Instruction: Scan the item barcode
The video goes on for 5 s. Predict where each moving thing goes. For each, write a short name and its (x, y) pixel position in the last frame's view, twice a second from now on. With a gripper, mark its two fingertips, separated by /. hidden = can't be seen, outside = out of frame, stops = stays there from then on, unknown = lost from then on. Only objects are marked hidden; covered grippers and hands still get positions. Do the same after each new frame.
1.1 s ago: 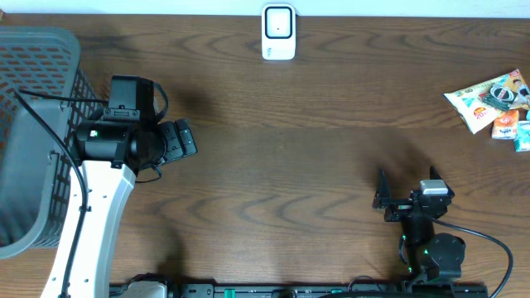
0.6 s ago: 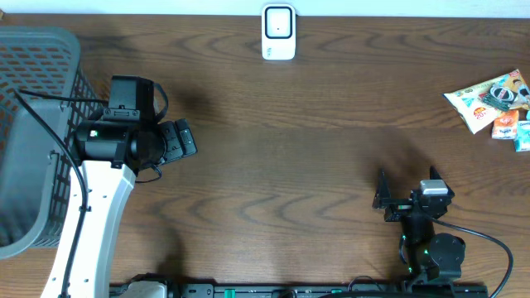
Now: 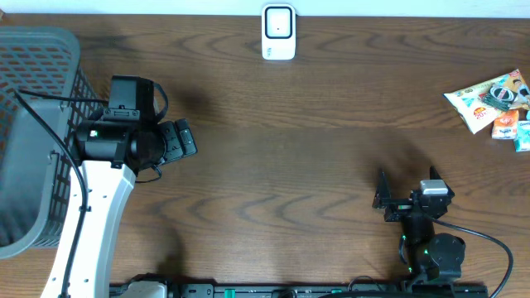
robot's left gripper: (146, 157)/(188, 142) (146, 159)/(188, 145) (158, 172)/(199, 165) (165, 161)/(206, 165) (164, 163)/(206, 172) (163, 161)/(205, 172) (154, 165)/(197, 172) (145, 169)/(187, 170) stops

